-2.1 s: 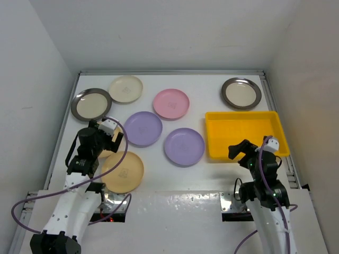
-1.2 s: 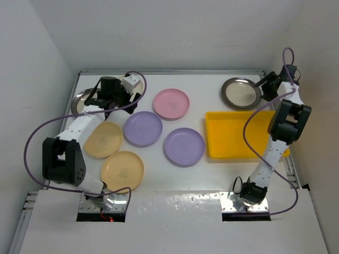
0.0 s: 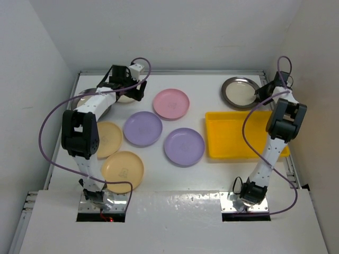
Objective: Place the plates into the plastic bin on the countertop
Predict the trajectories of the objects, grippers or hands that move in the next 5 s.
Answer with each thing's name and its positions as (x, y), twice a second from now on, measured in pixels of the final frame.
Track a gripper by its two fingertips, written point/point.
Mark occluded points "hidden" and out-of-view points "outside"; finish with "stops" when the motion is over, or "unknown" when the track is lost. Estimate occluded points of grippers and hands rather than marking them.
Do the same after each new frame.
metal-rimmed cream plate: (240, 93) (228, 82) (226, 95) (232, 128) (238, 134) stops
metal-rimmed cream plate: (91, 104) (91, 104) (91, 104) (91, 104) (91, 104) (95, 104) (100, 104) (107, 97) (131, 93) (164, 109) (179, 108)
cream plate: (126, 89) (126, 89) (126, 89) (126, 89) (126, 89) (129, 88) (132, 86) stops
robot's left gripper: (130, 89)/(143, 95) (127, 86)/(141, 93) (94, 94)/(108, 93) (77, 109)/(90, 104) (70, 115)/(83, 109) (71, 115)/(83, 109) (85, 108)/(85, 108) (79, 82)/(79, 82) (127, 77)/(127, 77) (159, 91)/(159, 91) (152, 80)/(162, 91)
robot's right gripper: (256, 95)/(259, 100) (241, 89)/(241, 89) (246, 90)/(246, 90) (247, 139)/(247, 139) (253, 143)/(253, 143) (253, 130)/(264, 145) (257, 124)/(269, 138) (238, 111)/(254, 119) (194, 108)/(207, 105) (180, 106)/(187, 104) (193, 112)/(193, 112)

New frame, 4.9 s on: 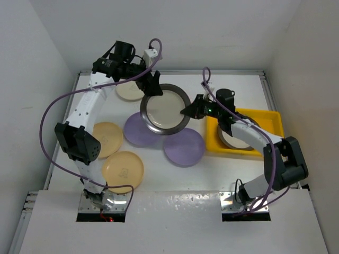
metal-rimmed cream plate: (165, 109) (210, 115) (235, 129) (239, 132) stops
purple plate: (184, 147) (184, 147) (184, 147) (184, 147) (184, 147) (184, 147) (184, 147) (184, 147) (184, 147) (177, 143) (205, 128)
robot's left gripper: (155, 82)/(162, 93) (120, 73)/(135, 81) (116, 80)/(132, 87) (116, 80)/(131, 87) (115, 80)/(130, 86) (112, 81)/(127, 87) (111, 83)/(126, 89) (88, 95)/(107, 100) (86, 103)/(105, 108) (86, 103)/(105, 108) (96, 103)/(113, 108)
robot's right gripper: (182, 111)/(183, 111) (250, 127)/(251, 127) (246, 138)/(252, 148) (265, 138)/(274, 151) (272, 152)/(275, 164) (272, 155)/(272, 157) (267, 141)/(272, 159) (219, 127)/(234, 134) (195, 153)/(204, 160) (192, 155)/(192, 155) (244, 114)/(244, 114)

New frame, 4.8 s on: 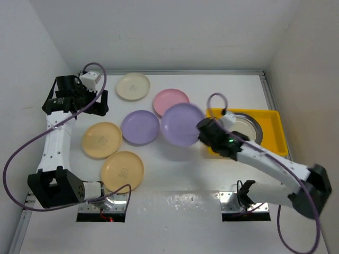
purple plate: (183, 124) (240, 133) stops
purple plate: (140, 127) (140, 127) (140, 127) (145, 128) (158, 112) (189, 103) (223, 116) (241, 130) stops
robot's left gripper: (90, 103)/(108, 108) (111, 107)/(125, 112) (121, 115)/(131, 119) (132, 120)/(132, 120) (146, 90)/(146, 90) (143, 90)/(152, 99) (128, 87)/(141, 95) (130, 90)/(142, 97) (130, 90)/(142, 98) (106, 95)/(120, 100) (94, 99)/(109, 102)
robot's right gripper: (202, 133)/(202, 133) (258, 141)/(258, 141) (247, 137)/(260, 147) (230, 116)/(245, 119) (171, 103)/(184, 101) (185, 106)/(186, 106) (252, 128)/(253, 129) (244, 139)/(258, 150) (248, 130)/(264, 136) (191, 78)/(201, 80) (186, 103)/(186, 103)

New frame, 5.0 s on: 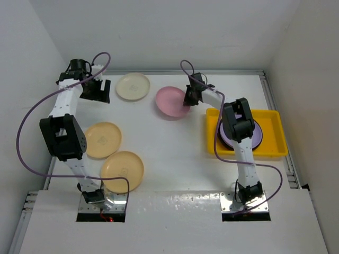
pink plate: (173, 102) (175, 104) (175, 104) (172, 100) (221, 116) (243, 129) (242, 131) stops
cream plate: (133, 86) (133, 86) (133, 86) (133, 86) (133, 86) (133, 86) (133, 86) (133, 86) (138, 89) (154, 97) (159, 108)
robot's left gripper: (94, 99)/(109, 102) (95, 99)/(109, 101) (96, 99)/(110, 101) (95, 97)/(110, 99) (97, 98)/(111, 100) (98, 98)/(112, 101) (68, 119)/(84, 117) (110, 87)/(123, 88) (123, 90)/(123, 90) (141, 82)/(141, 82) (149, 92)/(149, 92)
robot's right gripper: (186, 104)/(186, 104) (188, 101)/(193, 102) (189, 102)/(195, 103) (190, 101)/(190, 101) (261, 129)/(261, 129) (254, 137)/(261, 147) (236, 104)/(250, 110) (210, 105)/(224, 108) (211, 108)/(225, 110) (180, 97)/(192, 96) (177, 109)/(180, 109)

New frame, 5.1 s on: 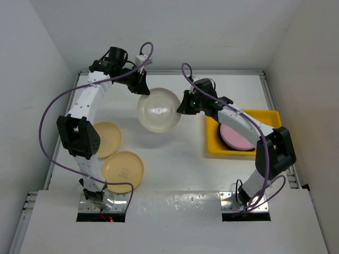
cream plate: (159, 110) (227, 105) (244, 128) stops
light orange plate: (102, 140) (102, 140) (102, 140) (102, 140) (105, 140) (132, 108) (155, 111) (178, 114) (248, 122) (243, 129) (243, 129)
light orange plate: (122, 171) (122, 171) (122, 171) (122, 171) (124, 173) (132, 174) stops
robot's left gripper: (150, 93)/(150, 93) (125, 86)/(138, 93) (107, 94)/(122, 98) (80, 117)/(97, 118) (87, 144)/(89, 144) (113, 99)/(113, 99) (142, 99)/(142, 99) (135, 94)/(147, 103) (110, 91)/(126, 97) (113, 93)/(128, 100) (96, 95)/(112, 99)
robot's right gripper: (179, 110)/(179, 110) (243, 117)/(243, 117) (255, 142)/(256, 143) (254, 133)/(266, 144) (233, 118)/(247, 122) (184, 117)/(199, 114) (176, 106)/(182, 105) (190, 109)/(190, 109) (262, 137)/(262, 137) (251, 139)/(262, 150) (198, 115)/(214, 114)

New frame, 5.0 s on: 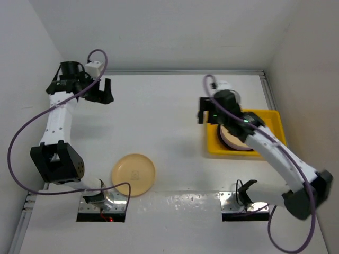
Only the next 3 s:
light orange plate: (133, 175) (134, 175) (180, 129) (229, 122) (243, 127) stops
robot's left gripper: (96, 95)/(112, 99) (65, 115)/(86, 116) (68, 115)/(88, 116) (72, 115)/(91, 116) (73, 115)/(92, 116) (76, 114)/(94, 116) (80, 118)/(98, 120)
robot's right gripper: (198, 115)/(213, 114) (149, 165)/(154, 161) (186, 136)/(186, 136) (254, 135)/(254, 135) (251, 128)/(261, 139) (265, 125)/(276, 138) (266, 147)/(276, 166)

